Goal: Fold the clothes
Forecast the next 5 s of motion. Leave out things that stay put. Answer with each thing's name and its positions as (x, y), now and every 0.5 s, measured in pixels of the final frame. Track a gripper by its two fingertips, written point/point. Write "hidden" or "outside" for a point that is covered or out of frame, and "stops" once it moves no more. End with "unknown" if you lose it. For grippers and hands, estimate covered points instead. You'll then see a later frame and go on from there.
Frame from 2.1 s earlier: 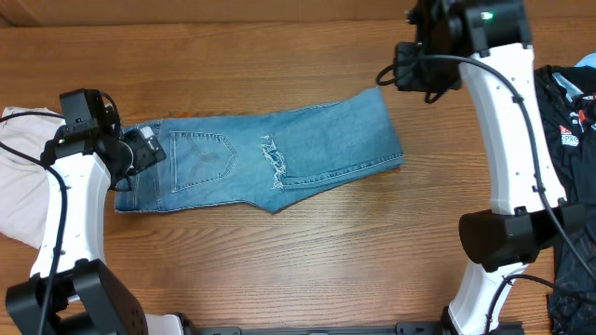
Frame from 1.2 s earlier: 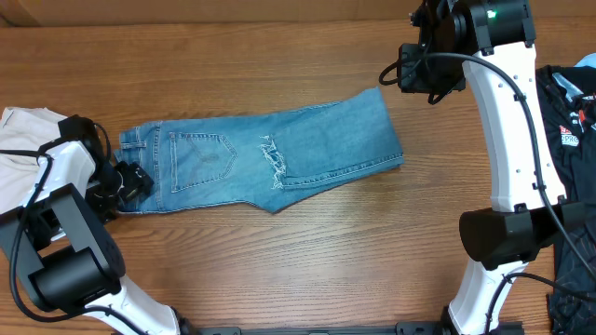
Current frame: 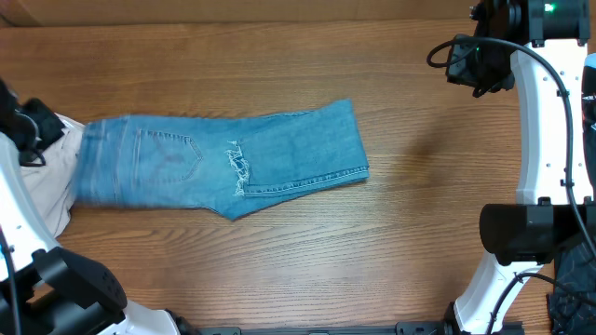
blue jeans: (223, 158) (223, 159) (223, 159) (223, 159) (223, 159) (225, 154) (217, 136) (251, 140) (262, 149) stops
robot's left gripper: (48, 136)/(57, 128) (108, 153)/(127, 142) (86, 208)/(101, 190) (86, 219)/(104, 191) (89, 214)/(104, 188) (102, 172)/(103, 171) (91, 82)/(91, 82) (233, 102)/(234, 102) (280, 131)/(281, 131) (296, 127)/(316, 132) (195, 108)/(218, 102)
robot's right gripper: (449, 78)/(467, 82) (449, 80)/(467, 84) (449, 80)/(467, 84) (449, 81)/(467, 84) (448, 82)/(466, 86) (448, 84)/(466, 87) (444, 84)/(462, 88) (441, 84)/(459, 88) (441, 84)/(458, 88) (440, 84)/(458, 88) (379, 86)/(402, 88)

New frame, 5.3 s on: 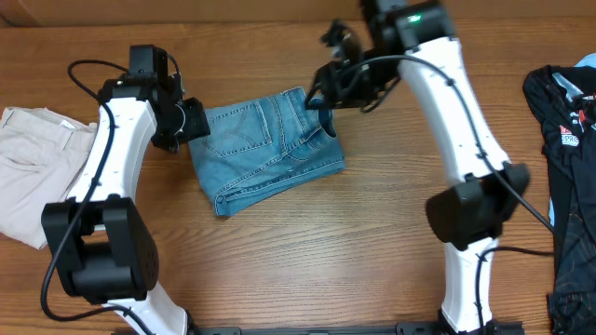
blue jeans: (265, 149) (269, 150) (274, 151) (280, 155) (287, 165) (288, 171) (288, 171) (294, 176) (233, 176) (126, 170) (94, 169)
robot's left gripper: (187, 137)/(209, 129) (187, 155)/(212, 145) (185, 133)/(209, 125) (194, 95)/(218, 89) (212, 186)/(212, 186) (188, 139)/(218, 132) (225, 117)/(258, 111) (278, 136)/(296, 134) (264, 140)/(265, 140) (116, 132)/(117, 131) (78, 120)/(80, 120)
robot's right gripper: (303, 109)/(322, 108) (305, 158)/(323, 156) (335, 166)/(351, 167) (340, 160)/(357, 161) (346, 145)/(365, 144) (356, 144)/(376, 143) (377, 78)/(408, 77) (377, 84)/(409, 83) (378, 85)/(409, 84) (382, 87)/(413, 86) (383, 87)/(414, 86)

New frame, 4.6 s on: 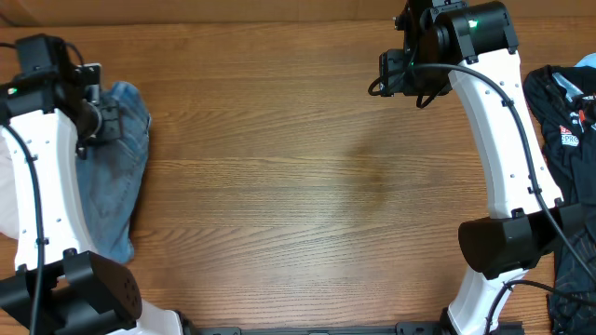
blue jeans: (104, 169) (92, 169) (79, 168) (69, 168) stops
robot's left gripper: (103, 130)/(105, 130) (73, 121)/(75, 121) outside/(31, 121) (49, 130)/(95, 108) (146, 145)/(192, 134) (159, 150)/(218, 160) (103, 234)/(174, 238) (107, 248)/(174, 250) stops
robot's right gripper: (382, 87)/(414, 86) (383, 88)/(414, 86) (383, 88)/(414, 87) (378, 82)/(410, 83) (409, 69)/(456, 83) (473, 59)/(533, 78) (485, 132)/(545, 149) (463, 167)/(518, 182) (461, 177)/(515, 192) (461, 177)/(515, 192) (461, 167)/(514, 177)

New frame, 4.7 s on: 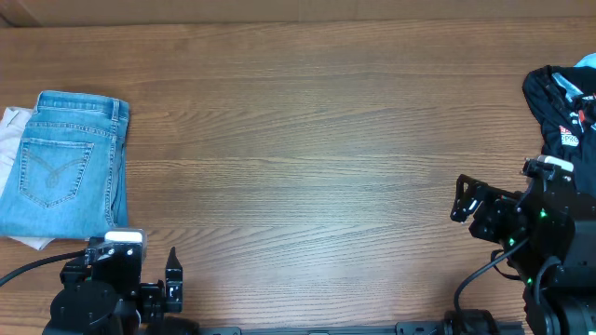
robot's left gripper: (107, 248)/(174, 250) (107, 248)/(174, 250) (107, 248)/(174, 250) (107, 248)/(174, 250) (108, 248)/(174, 250) (107, 248)/(174, 250) (81, 269)/(150, 262) (92, 250)/(156, 236) (133, 188)/(190, 186) (161, 193)/(212, 199) (161, 193)/(212, 199)
robot's right gripper: (461, 176)/(515, 191) (448, 170)/(500, 174) (424, 190)/(477, 181) (407, 202)/(456, 190) stops

